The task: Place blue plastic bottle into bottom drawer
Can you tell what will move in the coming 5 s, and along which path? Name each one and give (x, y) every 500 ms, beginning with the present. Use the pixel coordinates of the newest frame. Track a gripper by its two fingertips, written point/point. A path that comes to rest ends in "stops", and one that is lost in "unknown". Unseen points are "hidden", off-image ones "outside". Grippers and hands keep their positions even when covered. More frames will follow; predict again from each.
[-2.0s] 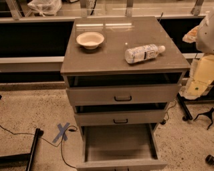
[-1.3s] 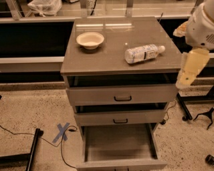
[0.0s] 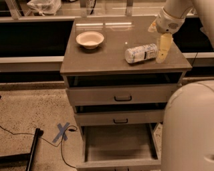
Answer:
clear plastic bottle with blue and white label: (144, 54) (144, 54) (144, 54) (144, 54) (144, 54) (146, 53) (149, 51) (162, 46) (177, 43) (170, 49) (168, 62)
robot gripper with yellow fingers: (159, 61)/(149, 30) (157, 59)/(148, 30) (152, 58)/(145, 33) (150, 60)/(143, 39) (147, 62)/(141, 45) (147, 60)/(143, 46) (151, 58)/(147, 44) (164, 55)/(160, 39) (177, 54)/(174, 37) (170, 59)/(168, 42) (168, 73)/(167, 56)

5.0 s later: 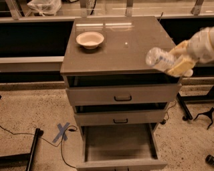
clear plastic bottle with blue and white label: (168, 62) (162, 76) (158, 85) (161, 96) (160, 101) (158, 107) (156, 116) (157, 118) (155, 124) (152, 132) (150, 133)
robot gripper with yellow fingers: (168, 73)/(167, 56) (162, 86)/(161, 70) (159, 94)/(160, 78) (161, 104)/(162, 89) (160, 108)/(161, 94) (159, 115)/(160, 100) (158, 122)/(157, 109) (158, 125)/(158, 112) (156, 131)/(156, 117) (152, 138)/(153, 125) (150, 140)/(150, 127)

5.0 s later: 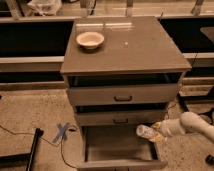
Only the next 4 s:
clear plastic bottle with blue and white label: (150, 133) (144, 140) (142, 142) (141, 143) (137, 144) (134, 143) (130, 142) (130, 141) (126, 146)
robot gripper with yellow fingers: (150, 140)/(150, 127) (146, 146)/(145, 132) (144, 148)/(142, 135) (143, 149)/(141, 136) (139, 150)/(137, 137) (137, 149)/(135, 137) (134, 149)/(132, 136) (132, 147)/(131, 135) (132, 154)/(131, 128)

